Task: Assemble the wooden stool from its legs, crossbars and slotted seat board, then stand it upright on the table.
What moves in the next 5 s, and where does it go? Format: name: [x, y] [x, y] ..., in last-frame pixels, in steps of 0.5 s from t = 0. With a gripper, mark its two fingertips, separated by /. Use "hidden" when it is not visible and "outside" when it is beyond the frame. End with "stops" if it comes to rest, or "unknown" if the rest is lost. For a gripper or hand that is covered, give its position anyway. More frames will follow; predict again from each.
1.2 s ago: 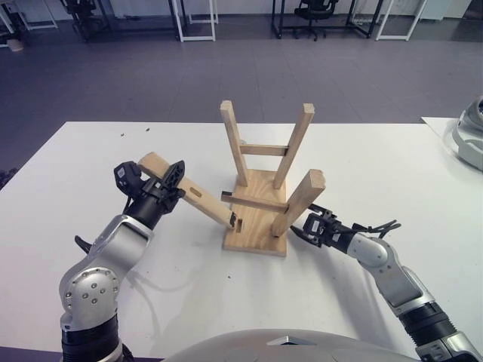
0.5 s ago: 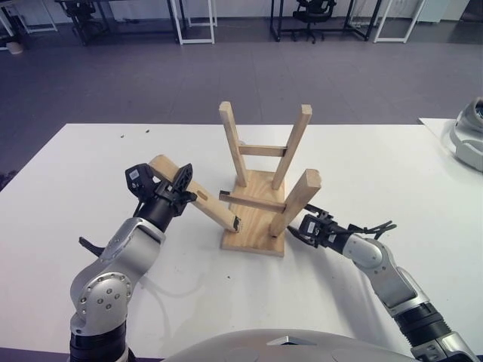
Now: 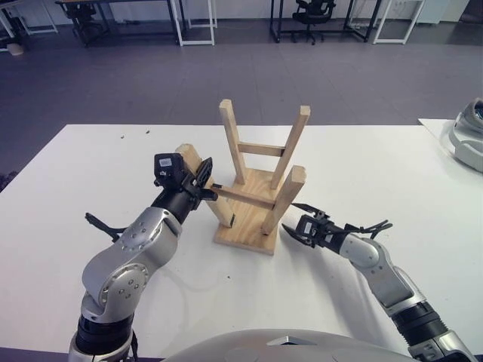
wooden stool leg: [206, 186] [208, 186] [211, 186] [218, 193] [222, 196] [228, 197] [233, 198] [237, 198] [218, 202] [214, 200] [231, 170]
wooden stool with slotted seat: [257, 186] [258, 186] [261, 186] [261, 189] [264, 191] [268, 191] [273, 191] [275, 191] [270, 212] [273, 217] [276, 201]
left gripper: [189, 161]/[211, 158] [199, 165]/[220, 165] [213, 165]/[240, 173] [149, 82]/[176, 87] [168, 139]/[195, 137] [178, 162]/[206, 165] [193, 152]/[220, 161] [227, 119]/[252, 131] [169, 165]/[191, 179] [182, 215]/[198, 234] [187, 223]/[203, 241]
right gripper: [281, 223]/[291, 204] [280, 222]/[291, 201] [284, 219]/[297, 197] [339, 160]/[357, 147] [334, 174]/[351, 160] [334, 165]/[357, 153] [328, 148]/[353, 137] [305, 133]/[323, 121] [296, 144]/[313, 122] [305, 185]/[317, 164] [321, 218]/[331, 200]

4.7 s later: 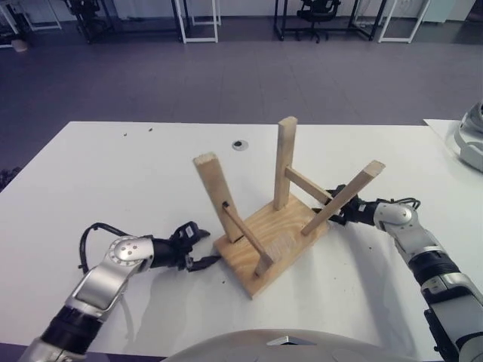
wooden stool leg: [218, 198] [240, 152] [232, 158] [231, 182] [231, 200] [234, 194] [227, 204] [211, 237] [198, 264] stops
wooden stool with slotted seat: [276, 215] [275, 192] [276, 195] [275, 199] [275, 202] [276, 198] [271, 197] [262, 210] [255, 220] stops
left gripper: [209, 234]/[221, 257] [173, 216]/[192, 230] [202, 222]/[221, 241] [199, 233]/[211, 257] [202, 237]/[208, 264] [221, 217]/[226, 234] [211, 207]/[216, 222] [193, 181]/[194, 196] [177, 159]/[177, 175] [171, 156]/[178, 177] [166, 153]/[179, 178]
right gripper: [312, 209]/[321, 192] [327, 223]/[337, 205] [326, 235]/[334, 215] [329, 235]/[336, 212] [328, 234]/[334, 210] [317, 233]/[326, 215] [323, 226]/[333, 209] [338, 216]/[343, 202] [351, 205]/[355, 195] [358, 192]/[372, 184] [364, 178]/[388, 173]

